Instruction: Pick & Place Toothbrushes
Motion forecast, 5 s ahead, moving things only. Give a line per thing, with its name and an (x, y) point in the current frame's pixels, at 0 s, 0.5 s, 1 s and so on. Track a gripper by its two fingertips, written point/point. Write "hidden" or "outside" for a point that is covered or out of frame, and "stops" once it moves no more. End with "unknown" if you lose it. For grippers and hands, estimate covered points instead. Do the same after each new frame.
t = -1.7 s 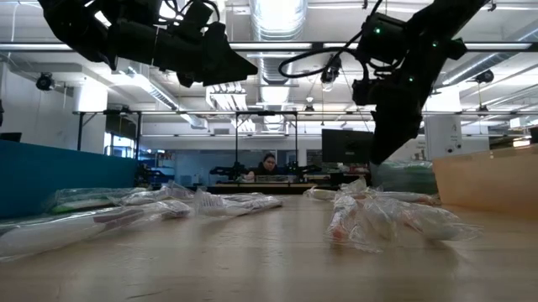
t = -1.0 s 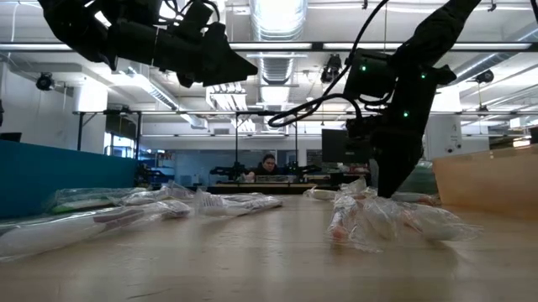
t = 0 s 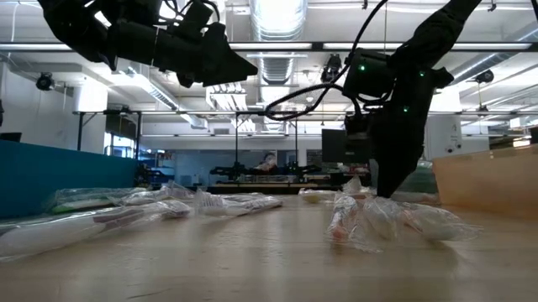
wrapped pink and white toothbrush: (369, 197) (340, 148) (332, 107) (338, 71) (344, 35) (344, 23) (344, 23) (346, 23) (335, 27) (307, 34) (269, 41)
robot's left gripper: (245, 77)/(256, 71) (245, 78)/(255, 72) (245, 78)/(255, 73) (260, 57)/(262, 45) (287, 24)/(284, 3) (327, 9)/outside (338, 2)/outside outside outside (338, 8)/(338, 6) (277, 33)/(278, 31)
robot's right gripper: (381, 204)/(381, 204) (352, 166)/(352, 167) (347, 95)/(347, 96) (343, 43)/(343, 44) (343, 29)/(343, 30) (337, 24)/(337, 25) (337, 24)/(337, 25) (337, 23)/(337, 24) (337, 23)/(337, 24) (347, 18)/(345, 30) (369, 64)/(376, 74)

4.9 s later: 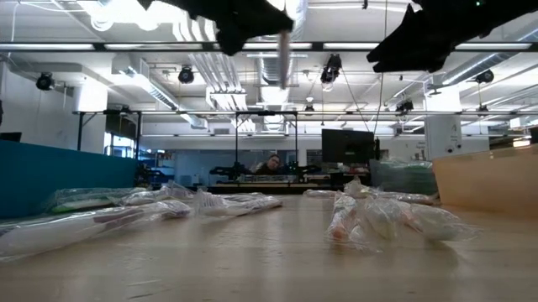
wrapped pink and white toothbrush: (285, 40) (207, 43) (128, 52) (61, 92) (33, 136) (19, 154) hidden hidden hidden hidden hidden
robot's left gripper: (294, 28)/(294, 26) (218, 43)/(219, 42) (138, 53)/(140, 52) (69, 95)/(71, 95) (21, 142)/(23, 142) outside outside (16, 139)/(29, 137) (116, 90)/(127, 82) (178, 77)/(184, 70) (212, 91)/(215, 88)
robot's right gripper: (367, 61)/(373, 71) (374, 67)/(384, 77) (379, 80)/(389, 88) (381, 83)/(388, 92) (382, 89)/(391, 100) (383, 90)/(391, 99) (383, 90)/(391, 99) (383, 90)/(391, 99) (383, 90)/(390, 99) (382, 90)/(390, 98) (378, 78)/(383, 91)

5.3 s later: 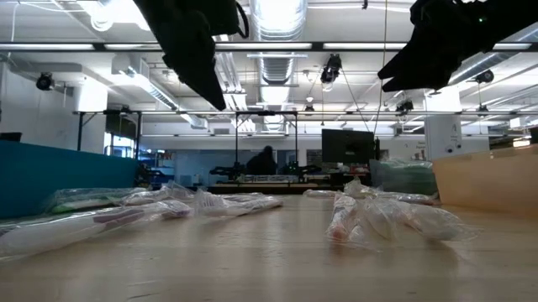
wrapped orange and white toothbrush: (345, 217) (345, 217) (345, 217) (345, 217) (345, 217) (345, 217) (353, 219) (352, 218) (328, 160) (299, 86) (274, 44)
toothbrush in crinkled clear wrapper: (416, 220) (416, 220) (416, 220) (416, 220) (420, 220) (441, 221) (447, 221) (428, 220) (423, 220) stops
robot's left gripper: (223, 107)/(223, 105) (220, 116)/(229, 115) (206, 136)/(216, 137) (203, 138)/(212, 141) (203, 138)/(212, 141) (203, 139)/(211, 142) (201, 147)/(208, 147) (193, 152)/(201, 146) (210, 139)/(219, 124) (250, 79)/(257, 52) (257, 67)/(263, 39)
robot's right gripper: (379, 78)/(382, 90) (370, 103)/(379, 110) (355, 141)/(367, 143) (354, 120)/(338, 129) (354, 168)/(317, 156) (369, 212)/(334, 199) (374, 230)/(356, 223) (363, 220)/(362, 220) (339, 161)/(338, 161) (311, 79)/(310, 78) (298, 48)/(298, 48)

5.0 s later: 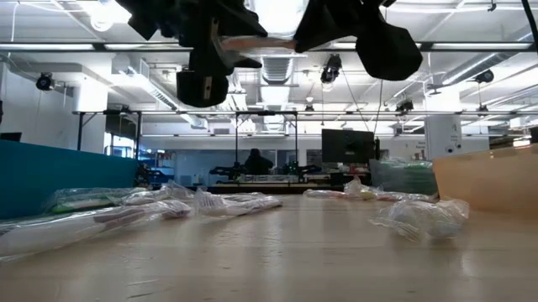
wrapped orange and white toothbrush: (274, 44) (270, 47) (267, 50) (240, 58) (163, 66) (117, 96) (74, 125) (53, 134) (44, 150) hidden hidden
robot's left gripper: (257, 67)/(263, 39) (260, 54)/(262, 44) (259, 54)/(261, 48) (231, 66)/(232, 61) (152, 73)/(154, 71) (111, 105)/(113, 103) (49, 132)/(52, 131) outside outside outside outside
robot's right gripper: (298, 48)/(298, 48) (294, 50)/(294, 49) (296, 54)/(292, 44) (307, 62)/(304, 37) (360, 109)/(363, 87) (357, 149)/(355, 136) (357, 136)/(358, 133) stops

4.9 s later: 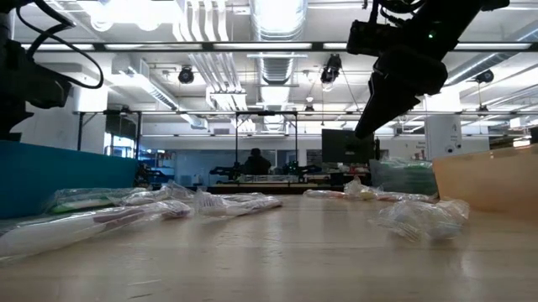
wrapped orange and white toothbrush: (387, 195) (387, 195) (387, 195) (387, 195) (387, 195) (387, 195) (377, 195) (367, 195) (358, 195) (349, 184) (333, 140)
robot's left gripper: outside outside (54, 124)/(71, 114) (123, 82)/(133, 71) (134, 70)/(143, 59) stops
robot's right gripper: (357, 137)/(358, 133) (358, 137)/(358, 133) (366, 140)/(360, 137) (370, 144)/(359, 131) (383, 171)/(371, 156) (368, 174)/(358, 162) (364, 202)/(351, 188) (345, 200)/(337, 191) (337, 200)/(336, 199) (333, 184)/(333, 184) (317, 124)/(317, 124)

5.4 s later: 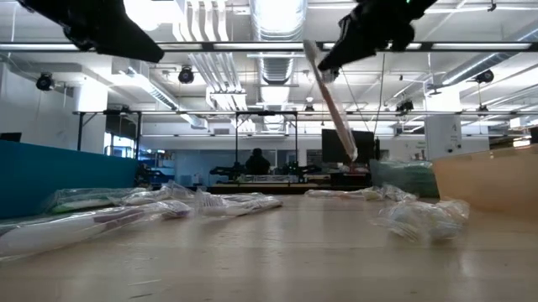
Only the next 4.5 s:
wrapped orange and white toothbrush: (331, 101) (320, 49) (294, 25) (292, 23) (289, 20) (293, 21) (278, 22) (235, 23) (148, 55) (62, 86)
robot's left gripper: (159, 58)/(163, 54) (193, 53)/(195, 53) (244, 29)/(242, 23) (274, 20)/(272, 10) (291, 22)/(292, 15) (292, 19)/(292, 19) (291, 17)/(291, 16) (239, 33)/(239, 32) (151, 43)/(151, 42) (57, 89)/(57, 89)
robot's right gripper: (319, 71)/(319, 71) outside outside outside outside outside outside (311, 20)/(306, 26) (320, 68)/(321, 71) (322, 77)/(324, 80)

